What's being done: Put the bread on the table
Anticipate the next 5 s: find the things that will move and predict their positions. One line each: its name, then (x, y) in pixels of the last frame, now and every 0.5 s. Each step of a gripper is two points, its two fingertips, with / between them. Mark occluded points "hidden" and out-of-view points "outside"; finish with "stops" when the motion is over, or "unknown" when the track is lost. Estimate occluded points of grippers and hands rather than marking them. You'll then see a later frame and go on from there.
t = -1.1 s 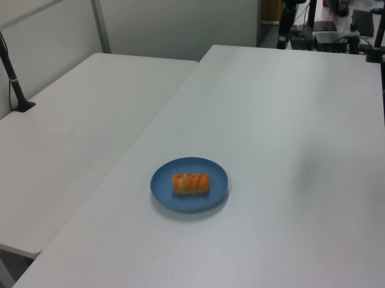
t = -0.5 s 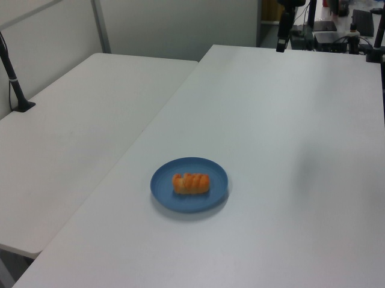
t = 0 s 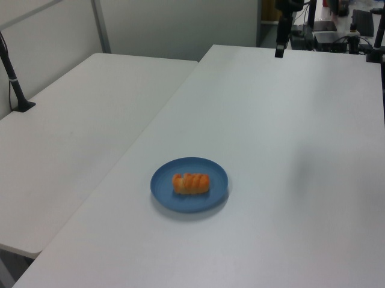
golden bread roll: (191, 184) (191, 184) (191, 184) (191, 184) (191, 184) (191, 181) (190, 179) (207, 152) (259, 148) (297, 177) (311, 211)
gripper: (282, 48)/(279, 58) (261, 76)/(258, 87) (228, 101)/(220, 113) (205, 143)/(197, 157) (199, 166)/(192, 182) (197, 169)/(193, 185) (195, 175)/(192, 182) (208, 143)/(205, 150) (265, 137)/(265, 145) (302, 168)/(304, 176) (311, 205)/(313, 214)

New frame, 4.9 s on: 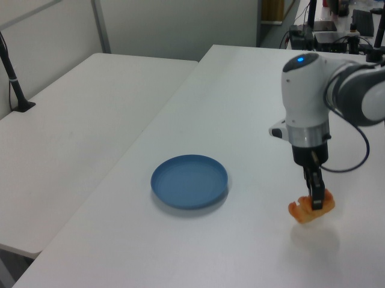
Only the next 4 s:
golden bread roll: (312, 207) (310, 221) (312, 225) stops
gripper: (313, 198)/(316, 206) (312, 214)/(314, 225) (315, 205)/(314, 226) (305, 159)/(300, 178) (307, 75)/(295, 86) (310, 41)/(295, 49) (291, 44)/(283, 52) stops

